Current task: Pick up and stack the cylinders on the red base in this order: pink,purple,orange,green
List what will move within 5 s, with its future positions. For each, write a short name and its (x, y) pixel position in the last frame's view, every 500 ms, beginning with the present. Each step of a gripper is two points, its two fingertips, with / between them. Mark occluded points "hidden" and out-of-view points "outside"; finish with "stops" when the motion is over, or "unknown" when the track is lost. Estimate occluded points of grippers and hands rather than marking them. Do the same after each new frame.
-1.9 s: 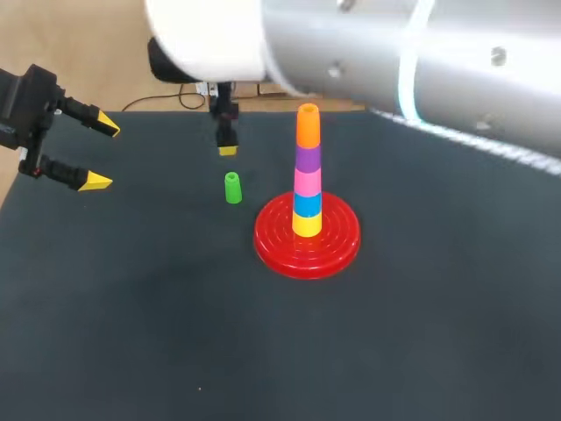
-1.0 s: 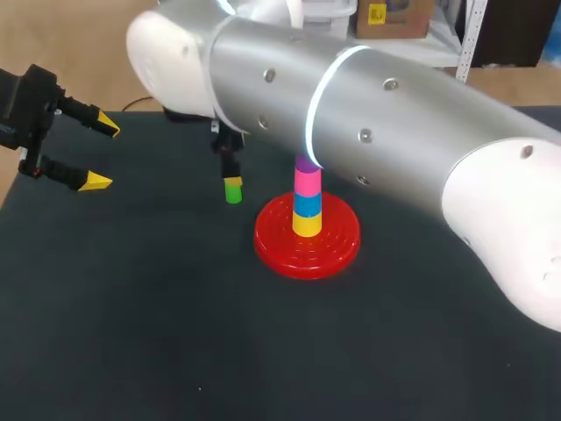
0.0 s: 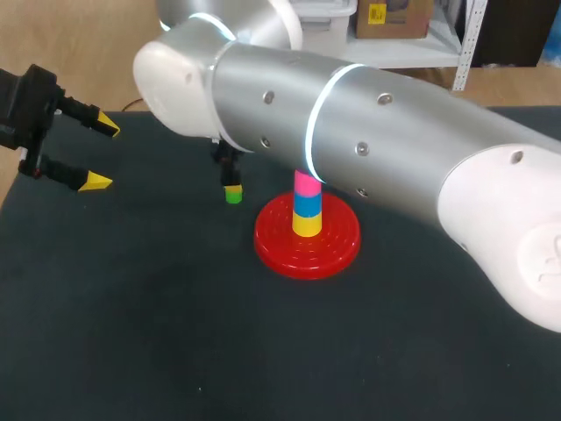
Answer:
green cylinder: (233, 188) (233, 188) (233, 188) (233, 188) (233, 188) (233, 188) (233, 188) (233, 188) (233, 187) (231, 184) (227, 163)
robot's right gripper: (237, 197)/(239, 163) (237, 202)/(240, 167) (235, 204)/(238, 170) (234, 208)/(237, 173) (235, 210)/(238, 175) (234, 211)/(237, 176) (233, 211)/(237, 176) (235, 211)/(238, 178) (237, 201)/(238, 190) (237, 198)/(238, 188) (234, 179)/(235, 169)

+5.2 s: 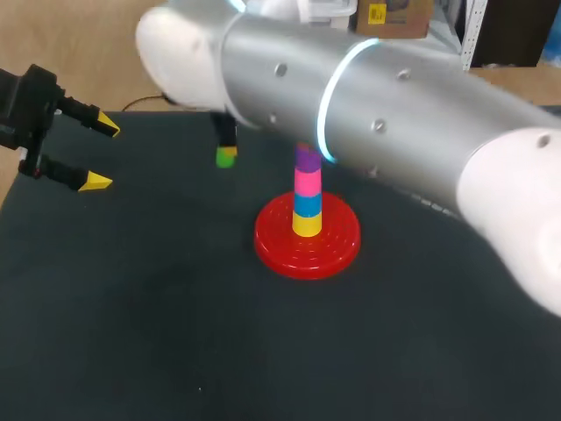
green cylinder: (225, 151) (252, 91) (280, 42) (303, 58) (312, 83) (312, 89) (311, 91) (309, 92) (309, 95) (310, 100) (308, 102)
robot's right gripper: (231, 162)/(232, 152) (248, 103)/(246, 92) (289, 44)/(286, 34) (311, 61)/(307, 50) (322, 88)/(317, 78) (321, 98)/(317, 86) (321, 98)/(317, 86) (317, 99)/(312, 87) (318, 103)/(314, 92) (317, 105)/(313, 94) (315, 110)/(311, 99)

